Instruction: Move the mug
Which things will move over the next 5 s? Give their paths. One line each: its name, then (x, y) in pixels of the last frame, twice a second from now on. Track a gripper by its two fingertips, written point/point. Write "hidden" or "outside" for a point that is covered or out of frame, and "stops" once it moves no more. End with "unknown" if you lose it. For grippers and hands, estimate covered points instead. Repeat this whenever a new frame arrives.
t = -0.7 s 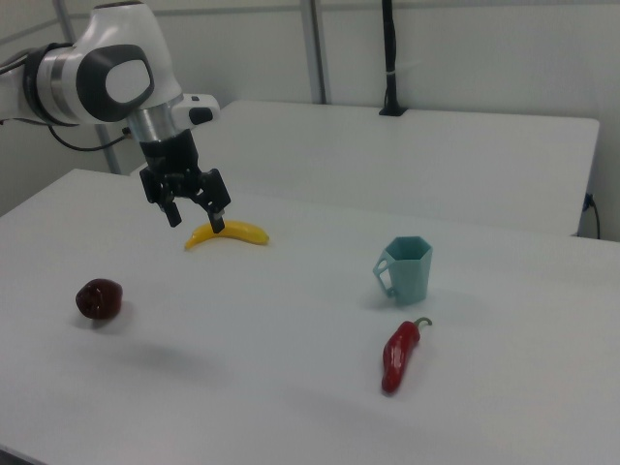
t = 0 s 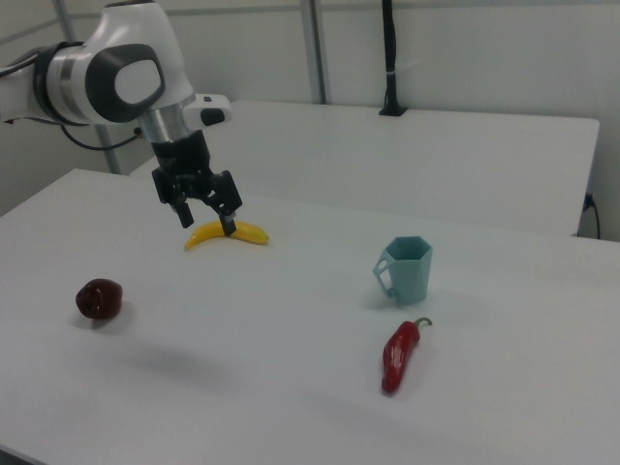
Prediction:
light blue mug: (405, 270) (405, 270) (405, 270) (405, 270) (405, 270) (403, 265) (399, 259) (301, 268) (220, 279) (211, 293) (204, 304)
gripper: (230, 233)/(191, 226) (296, 250)/(266, 234) (362, 277)/(338, 254) (384, 288)/(361, 263) (389, 290)/(371, 269) (386, 283)/(380, 276) (381, 272)/(374, 266) (283, 254)/(275, 250) (201, 295)/(193, 292) (192, 314)/(183, 311) (186, 312)/(161, 307)

